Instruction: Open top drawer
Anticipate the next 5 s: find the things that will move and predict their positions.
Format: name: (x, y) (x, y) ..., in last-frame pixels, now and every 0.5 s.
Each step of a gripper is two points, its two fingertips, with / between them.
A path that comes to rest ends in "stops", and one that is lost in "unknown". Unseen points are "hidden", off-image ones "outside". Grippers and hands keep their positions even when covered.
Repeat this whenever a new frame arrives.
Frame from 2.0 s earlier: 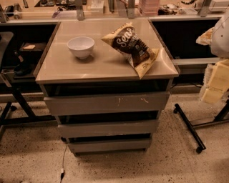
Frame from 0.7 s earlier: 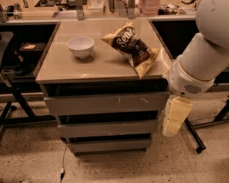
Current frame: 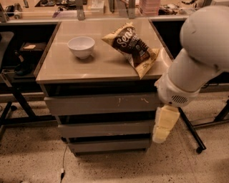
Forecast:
gray top drawer: (106, 96) (106, 96) (106, 96) (106, 96) (106, 96) (106, 96) (106, 96) (106, 96) (106, 97) (106, 99) (107, 102)
robot gripper: (158, 141)/(155, 84) (138, 143)/(139, 92) (130, 142)/(131, 95) (127, 140)/(129, 94) (124, 135)/(126, 93) (123, 130)/(125, 90) (123, 127)/(125, 88) (122, 128)/(124, 91) (122, 131)/(124, 94) (123, 135)/(124, 97) (123, 139)/(125, 99)

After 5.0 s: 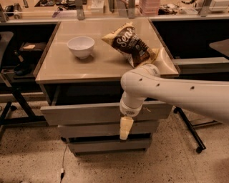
gray top drawer: (107, 102) (107, 106) (107, 108) (107, 108) (107, 108) (107, 108) (107, 108) (107, 108) (107, 108) (107, 110) (107, 112)
robot gripper: (123, 139)/(125, 99) (128, 147)/(129, 105) (136, 160)/(133, 114) (135, 160)/(132, 113) (133, 157)/(130, 111) (133, 152)/(131, 108) (133, 148)/(133, 106) (134, 147)/(134, 105) (134, 150)/(133, 108) (134, 154)/(133, 112) (133, 160)/(133, 116)

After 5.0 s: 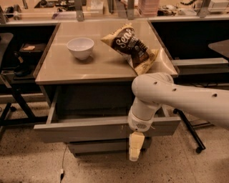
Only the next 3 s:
gray top drawer: (107, 112) (107, 117) (108, 120) (108, 122) (108, 126) stops
robot gripper: (133, 160)/(133, 116) (134, 164)/(132, 120) (137, 177)/(133, 128) (142, 182)/(135, 133) (146, 182)/(138, 138) (155, 181)/(148, 133) (183, 174)/(177, 120)

